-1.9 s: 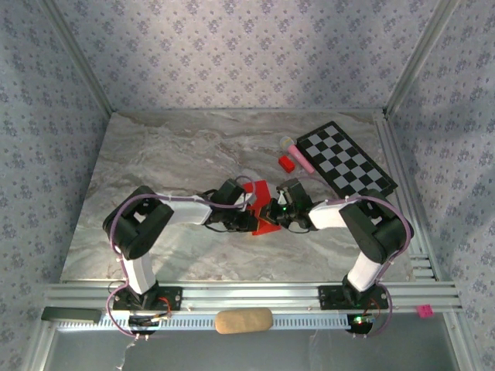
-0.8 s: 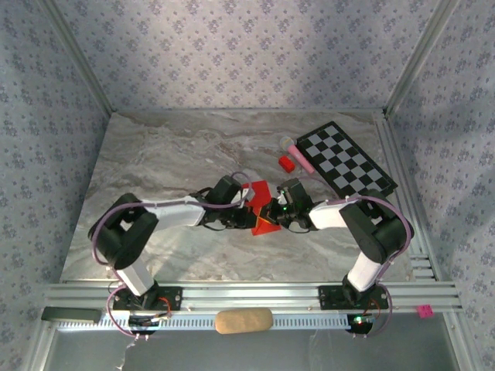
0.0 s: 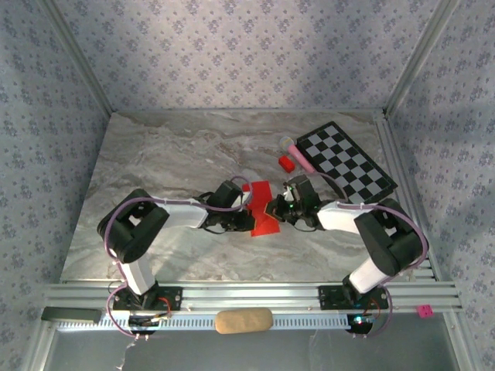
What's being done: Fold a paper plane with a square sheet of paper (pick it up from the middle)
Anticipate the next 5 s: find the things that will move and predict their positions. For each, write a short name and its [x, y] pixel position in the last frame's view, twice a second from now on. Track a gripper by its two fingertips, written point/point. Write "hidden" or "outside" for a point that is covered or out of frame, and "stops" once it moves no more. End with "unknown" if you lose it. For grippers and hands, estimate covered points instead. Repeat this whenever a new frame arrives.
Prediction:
robot's left gripper: [253, 227]/[254, 227] [253, 227]/[253, 227] [253, 228]/[253, 228] [250, 228]/[250, 228] [255, 218]/[256, 218] [262, 222]/[263, 222] [257, 227]/[258, 227] [249, 235]/[250, 235] [246, 232]/[247, 232] [251, 228]/[251, 228] [251, 228]/[251, 228]
robot's right gripper: [266, 211]/[266, 211] [265, 213]/[265, 213] [274, 202]/[274, 202] [267, 211]/[267, 211] [267, 211]/[267, 211] [267, 211]/[267, 212] [266, 212]/[267, 212] [266, 212]/[266, 213] [266, 213]/[266, 213] [266, 212]/[267, 213] [258, 216]/[259, 217]

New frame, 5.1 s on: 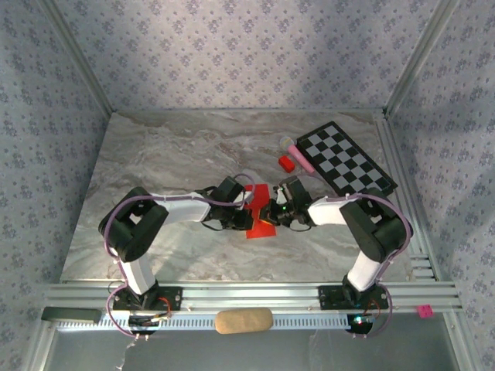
robot's left gripper: [251, 228]/[251, 228] [252, 227]/[252, 227] [253, 210]/[254, 210] [250, 213]/[251, 213] [248, 217]/[249, 217] [248, 217]/[249, 217] [248, 217]/[249, 217] [248, 217]/[249, 217] [248, 217]/[249, 217] [248, 216]/[250, 216] [240, 203]/[245, 204]
robot's right gripper: [260, 217]/[260, 218] [275, 203]/[276, 203] [274, 208]/[277, 209] [271, 221]/[277, 224] [268, 228]/[274, 231] [262, 226]/[270, 230] [260, 215]/[268, 220] [262, 209]/[269, 214] [262, 209]/[267, 212] [263, 209]/[265, 211] [265, 204]/[265, 204]

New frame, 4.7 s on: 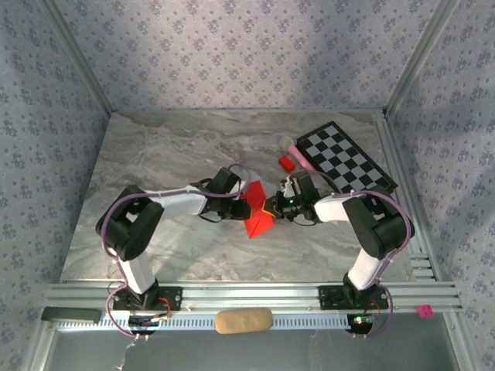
red sheet of paper: [256, 209] [273, 203] [284, 199] [267, 204] [252, 210] stops
robot's left gripper: [246, 215]/[249, 215] [230, 196]/[236, 196] [189, 192]/[207, 189] [157, 202]/[181, 189] [171, 204]/[194, 194] [206, 206]/[221, 201] [220, 211]/[234, 206] [229, 212]/[238, 208] [234, 212]/[241, 209] stops
robot's right gripper: [263, 208]/[264, 209] [270, 198]/[270, 198] [290, 189]/[290, 189] [259, 207]/[260, 206] [238, 215]/[249, 211] [266, 208]/[268, 209] [261, 213]/[261, 214] stops

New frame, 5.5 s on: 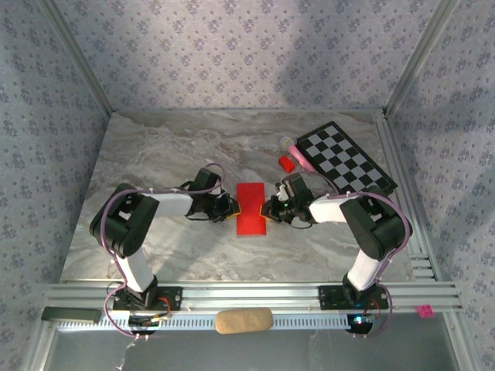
robot's left gripper: [237, 214]/[240, 212] [237, 213]/[241, 211] [238, 212]/[239, 211] [238, 212]/[239, 211] [239, 210]/[239, 210] [238, 211]/[238, 211] [238, 211]/[238, 211] [238, 211]/[238, 211] [238, 211]/[238, 211] [234, 211]/[238, 208] [226, 193]/[232, 189]
robot's right gripper: [261, 213]/[262, 214] [261, 213]/[262, 214] [261, 213]/[262, 214] [260, 212]/[264, 214] [255, 208]/[265, 205] [237, 240]/[244, 227] [240, 235]/[246, 224] [241, 231]/[246, 225] [241, 229]/[244, 225] [242, 228]/[243, 228] [240, 231]/[240, 230]

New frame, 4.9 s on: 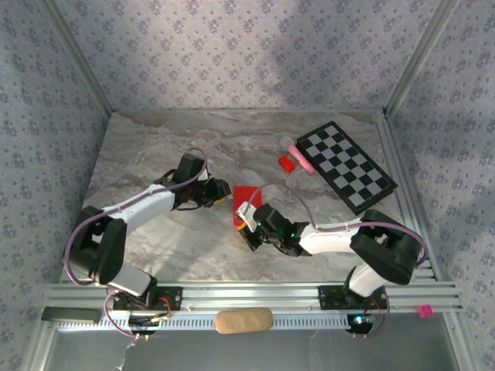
robot's left gripper: [224, 198]/[230, 193] [243, 189]/[246, 187] [246, 205]/[248, 204] [246, 205]/[247, 205] [246, 205]/[247, 205] [246, 205]/[247, 205] [246, 205]/[247, 205] [247, 205]/[247, 205] [247, 205]/[247, 205] [248, 204]/[248, 204] [246, 203]/[251, 201]
robot's right gripper: [240, 229]/[241, 229] [239, 234]/[239, 234] [242, 231]/[242, 231] [249, 228]/[249, 228] [252, 225]/[252, 225] stops

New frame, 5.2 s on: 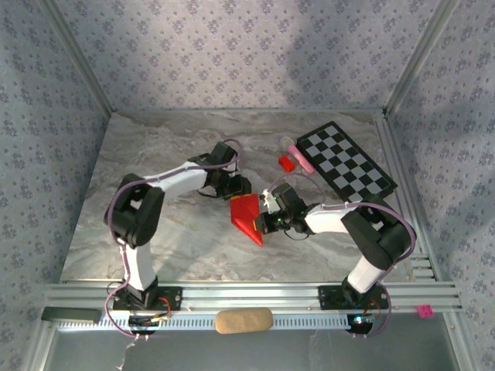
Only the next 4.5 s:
robot's left gripper: [240, 196]/[250, 194] [239, 209]/[240, 208] [243, 217]/[243, 216] [246, 218]/[247, 218] [242, 222]/[242, 222] stops
robot's right gripper: [255, 225]/[255, 225] [255, 224]/[256, 224] [255, 223]/[255, 223] [255, 223]/[255, 223] [254, 222]/[254, 222] [253, 221]/[258, 220] [249, 224]/[249, 224] [243, 232]/[243, 232] [246, 234]/[247, 234] [249, 236]/[250, 236]

